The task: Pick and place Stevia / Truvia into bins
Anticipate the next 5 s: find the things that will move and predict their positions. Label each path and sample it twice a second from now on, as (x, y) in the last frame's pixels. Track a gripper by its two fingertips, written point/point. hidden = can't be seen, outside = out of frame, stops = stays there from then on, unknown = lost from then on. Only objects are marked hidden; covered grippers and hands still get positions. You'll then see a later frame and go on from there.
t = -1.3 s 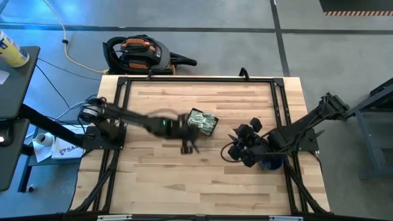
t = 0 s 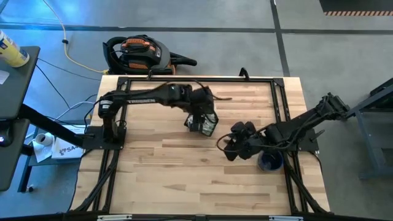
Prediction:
robot's left gripper: (207, 111)/(206, 119) (204, 124)/(203, 132) (188, 132)/(187, 140) (170, 129)/(170, 135) (157, 129)/(156, 134) (152, 127)/(152, 133) (152, 126)/(152, 132) (151, 127)/(152, 133) (151, 122)/(153, 127) stops
robot's right gripper: (225, 140)/(228, 136) (230, 138)/(231, 132) (247, 138)/(245, 133) (251, 134)/(249, 129) (248, 129)/(248, 125) (248, 130)/(248, 124) (248, 134)/(247, 129) stops

